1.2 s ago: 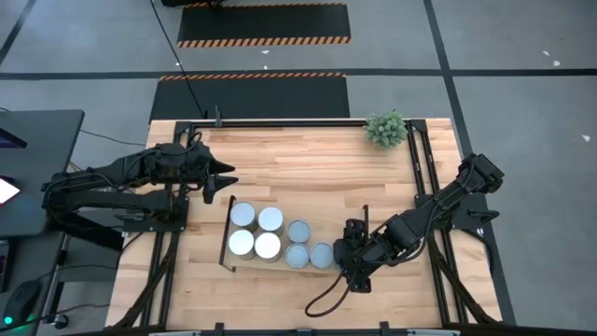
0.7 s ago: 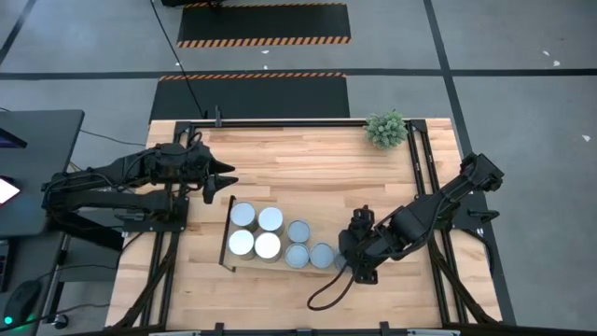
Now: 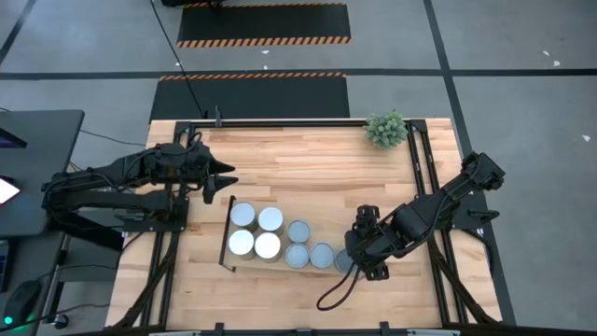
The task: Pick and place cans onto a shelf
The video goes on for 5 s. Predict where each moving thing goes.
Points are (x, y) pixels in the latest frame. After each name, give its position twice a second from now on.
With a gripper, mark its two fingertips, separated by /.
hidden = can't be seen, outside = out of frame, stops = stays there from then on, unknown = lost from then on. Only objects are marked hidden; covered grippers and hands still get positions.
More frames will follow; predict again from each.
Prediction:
robot's left gripper: (236, 169)/(239, 179) (236, 169)/(239, 179) (236, 169)/(239, 179) (236, 169)/(239, 179) (236, 169)/(239, 179) (236, 169)/(239, 180) (236, 169)/(239, 180) (236, 169)/(239, 179) (236, 170)/(238, 180) (224, 163)/(226, 171) (218, 166)/(218, 169)
robot's right gripper: (360, 262)/(357, 234) (357, 261)/(353, 233) (355, 258)/(352, 231) (360, 259)/(356, 232) (356, 260)/(352, 233) (359, 261)/(355, 233) (360, 261)/(355, 233) (356, 261)/(352, 233) (354, 244)/(356, 216) (350, 216)/(357, 200) (356, 199)/(356, 199)

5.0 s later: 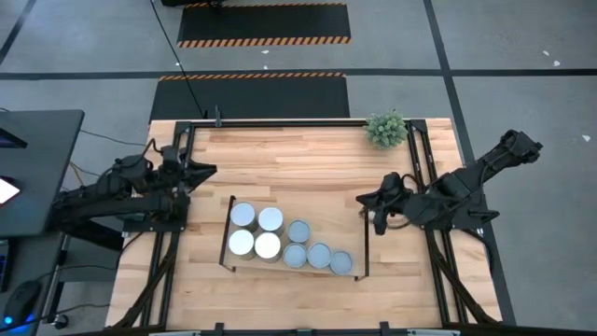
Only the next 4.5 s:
robot's left gripper: (218, 166)/(218, 169) (215, 167)/(215, 167) (224, 170)/(224, 170) (228, 170)/(228, 170) (225, 164)/(225, 164) (229, 171)/(229, 171) (231, 178)/(232, 179) stops
robot's right gripper: (356, 199)/(356, 199) (366, 184)/(366, 184) (374, 171)/(374, 171) (379, 164)/(379, 164) (375, 163)/(375, 163) (380, 152)/(380, 151) stops

